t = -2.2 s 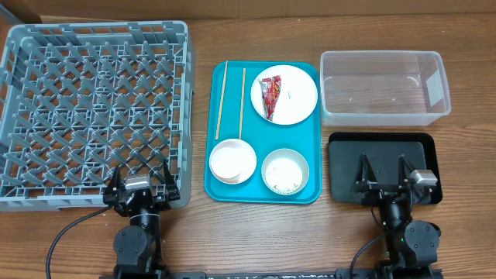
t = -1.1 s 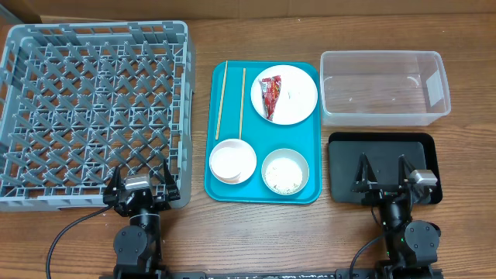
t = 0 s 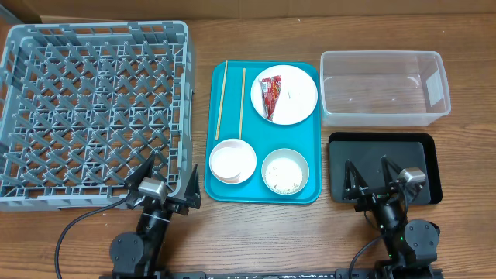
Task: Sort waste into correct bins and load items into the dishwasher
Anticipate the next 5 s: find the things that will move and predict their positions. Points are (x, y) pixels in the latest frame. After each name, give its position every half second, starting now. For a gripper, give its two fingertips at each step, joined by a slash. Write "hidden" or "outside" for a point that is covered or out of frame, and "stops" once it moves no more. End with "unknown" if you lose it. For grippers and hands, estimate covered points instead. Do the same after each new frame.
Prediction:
white cup: (233, 160) (233, 160) (233, 160) (233, 160) (233, 160) (233, 160) (233, 160) (248, 147) (263, 134) (266, 131) (259, 128)
robot's left gripper: (151, 158)/(192, 165) (147, 141)/(193, 153) (173, 144)/(211, 140) (171, 148)/(201, 145) (129, 146)/(166, 139) (123, 153)/(165, 145) (123, 157)/(169, 147) (125, 158)/(171, 148) (157, 134)/(201, 137) (227, 115)/(243, 134) (256, 122)/(254, 132)
robot's right gripper: (349, 160)/(384, 156) (360, 144)/(396, 139) (340, 113)/(373, 120) (284, 149)/(311, 146) (243, 160)/(266, 156) (246, 154)/(267, 151) (234, 160)/(247, 156) (248, 161)/(248, 161) (280, 123)/(280, 123) (274, 127)/(274, 126) (269, 112)/(269, 112)

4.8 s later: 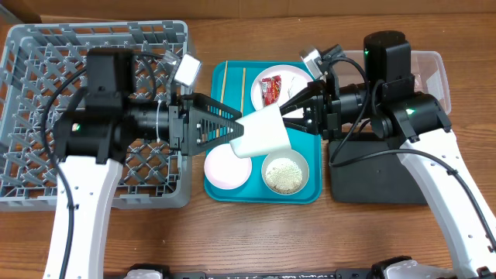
white cup: (262, 133) (254, 120) (251, 121) (223, 115) (150, 159) (131, 173) (129, 179) (136, 179) stops
robot's left gripper: (242, 116)/(243, 128) (258, 122)/(257, 133) (258, 123)/(258, 131) (223, 123)/(231, 119) (139, 171)/(164, 158) (108, 194)/(131, 176) (117, 187)/(141, 169) (112, 188)/(146, 161) (131, 144)/(165, 132) (176, 140)/(219, 149) (173, 135)/(215, 143)
robot's right gripper: (271, 119)/(271, 119) (264, 111)/(264, 111) (259, 119)/(259, 108) (290, 108)/(296, 105) (280, 148)/(306, 148) (268, 163)/(295, 157) (268, 163)/(296, 157) (268, 164)/(296, 158) (263, 149)/(289, 144) (280, 124)/(310, 125) (264, 106)/(288, 105)

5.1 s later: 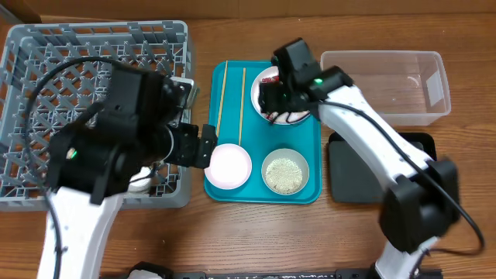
red wrapper: (270, 96) (270, 96) (311, 56) (332, 85) (332, 91) stops
crumpled white napkin: hidden hidden (295, 95) (295, 95) hidden hidden hidden hidden hidden (353, 104) (353, 104)
robot's left gripper: (169, 133)/(214, 142) (158, 145)/(206, 157) (164, 140)/(211, 151) (166, 139)/(212, 149) (121, 167)/(178, 181) stops
robot's right gripper: (260, 99)/(283, 99) (274, 108)/(275, 108) (303, 85)/(303, 85) (332, 88)/(351, 92) (302, 85)/(321, 87) (285, 94)/(302, 93) (291, 100)/(300, 99) (297, 105)/(298, 105) (329, 73)/(330, 73) (324, 93)/(346, 95) (291, 151)/(314, 149)

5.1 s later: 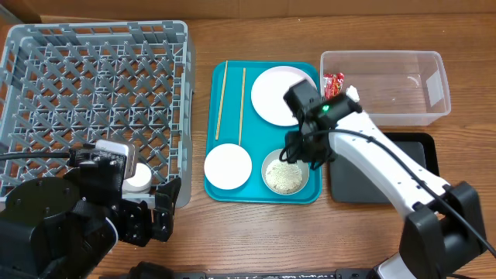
pale grey bowl: (285, 171) (285, 171) (285, 171) (285, 171) hidden hidden (345, 167) (347, 157) (359, 148) (366, 146) (365, 146)
white rice: (284, 175) (284, 175) hidden hidden hidden hidden (354, 179) (360, 174) (366, 173) stops
robot's right gripper: (293, 159)/(314, 158) (297, 168)/(315, 168) (262, 189)/(278, 180) (268, 190)/(272, 187) (277, 182)/(277, 182) (314, 157)/(315, 157) (338, 167)/(338, 167) (351, 151)/(351, 151) (359, 146)/(359, 146) (369, 145)/(369, 145) (370, 145)/(370, 145)

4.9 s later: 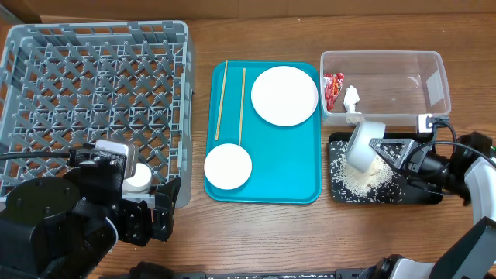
pale grey bowl: (365, 146) (363, 151) (361, 158) (350, 151) (294, 157) (290, 155) stops
robot's right gripper: (370, 143)/(370, 144) (371, 146)/(371, 146) (366, 154)/(366, 154) (344, 146)/(344, 146) (276, 161)/(276, 161) (271, 157)/(289, 151) (292, 144)/(336, 130) (391, 119)/(444, 125) (382, 154)/(424, 158) (375, 153)/(413, 157) (375, 154)/(413, 158)

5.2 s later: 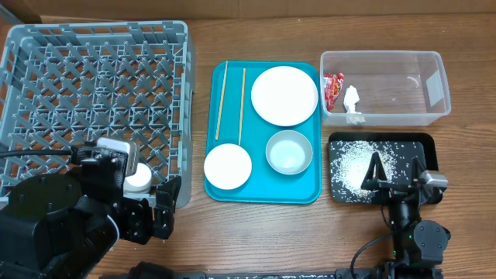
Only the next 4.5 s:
shallow pink bowl: (228, 167) (228, 167) (228, 167) (228, 167) (228, 167) (226, 164) (181, 154) (108, 141) (49, 131) (47, 136)
robot's left gripper: (123, 167)/(179, 180) (152, 145)/(203, 160) (216, 165)/(246, 170) (240, 176)/(257, 180) (245, 173)/(253, 175) (246, 176)/(246, 176) (197, 120)/(197, 120) (80, 121)/(80, 121) (48, 124)/(48, 124) (43, 129)/(43, 129)

